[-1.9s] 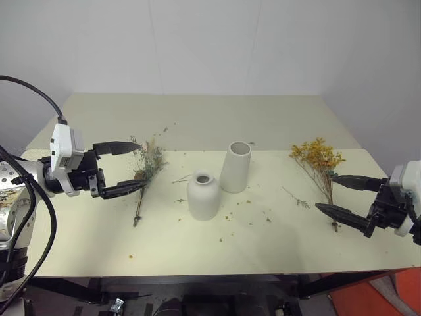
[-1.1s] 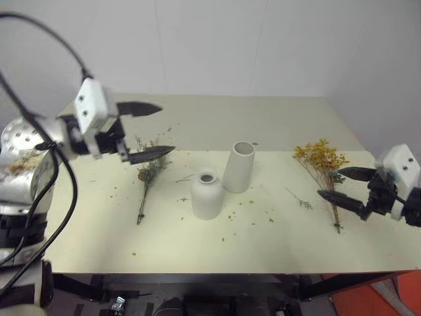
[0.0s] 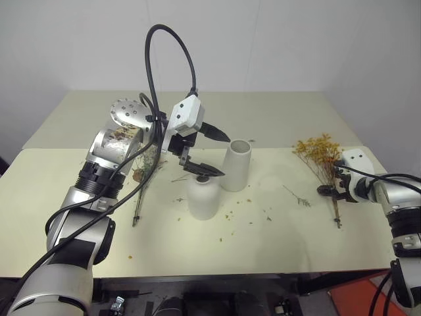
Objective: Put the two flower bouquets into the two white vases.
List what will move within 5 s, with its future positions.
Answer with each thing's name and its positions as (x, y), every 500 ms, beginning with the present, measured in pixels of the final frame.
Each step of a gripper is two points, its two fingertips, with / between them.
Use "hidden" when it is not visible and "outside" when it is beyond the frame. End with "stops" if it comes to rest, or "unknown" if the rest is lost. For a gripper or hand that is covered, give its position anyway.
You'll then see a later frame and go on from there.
yellow flower bouquet: (321, 170) (317, 170) (331, 89) (308, 72) (284, 54) (264, 61) (248, 75) (241, 84) (243, 118) stops
left gripper: (231, 141)/(225, 174) (224, 140)/(220, 173) (182, 119)/(187, 153) (176, 131)/(183, 163) (170, 142)/(178, 172) (168, 145)/(176, 175) (170, 140)/(179, 170) (168, 137)/(177, 167) (166, 136)/(176, 165) (149, 139)/(164, 166) (127, 166)/(149, 178)
right gripper: (330, 188)/(317, 190) (327, 181)/(323, 184) (336, 117)/(333, 119) (304, 99)/(300, 100) (272, 81)/(268, 80) (252, 91)/(247, 90) (246, 109)/(241, 109) (251, 113)/(230, 118) (262, 121)/(235, 133) (283, 141)/(261, 163) (268, 160)/(257, 191)

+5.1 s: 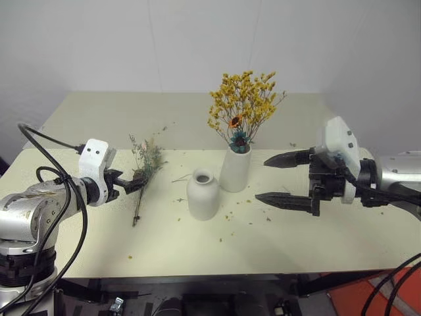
yellow flower bouquet: (243, 118) (249, 118) stops
green dried flower bouquet: (145, 174) (149, 172) (151, 171) (156, 133) (161, 85) (167, 49) (191, 63) (194, 76) (207, 101) (210, 118) (208, 122)
left gripper: (123, 172)/(146, 181) (146, 185)/(154, 188) (153, 184)/(157, 185) (159, 151)/(163, 152) (169, 110)/(173, 110) (179, 77)/(184, 77) (201, 98)/(205, 98) (203, 117)/(207, 118) (215, 137)/(219, 139) (212, 150)/(222, 156) (209, 149)/(216, 171)
right gripper: (263, 164)/(255, 196) (252, 170)/(247, 203) (255, 167)/(249, 199) (259, 167)/(250, 198) (264, 168)/(251, 197) (269, 168)/(253, 196) (271, 168)/(254, 194) (275, 166)/(257, 192) (278, 162)/(258, 187) stops

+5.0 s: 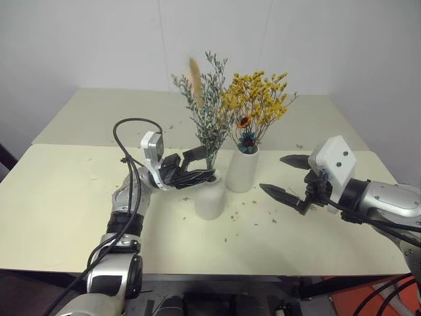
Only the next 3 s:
green dried flower bouquet: (208, 122) (227, 145) (209, 149) stops
left gripper: (209, 149)/(216, 171) (212, 157)/(213, 183) (193, 159)/(195, 187) (163, 155)/(168, 184) (148, 154)/(155, 188) (148, 154)/(156, 187) (149, 152)/(158, 184)
right gripper: (280, 159)/(259, 184) (276, 161)/(257, 186) (276, 161)/(257, 186) (289, 163)/(269, 190) (337, 173)/(318, 205) (337, 176)/(320, 209) (335, 178)/(320, 213)

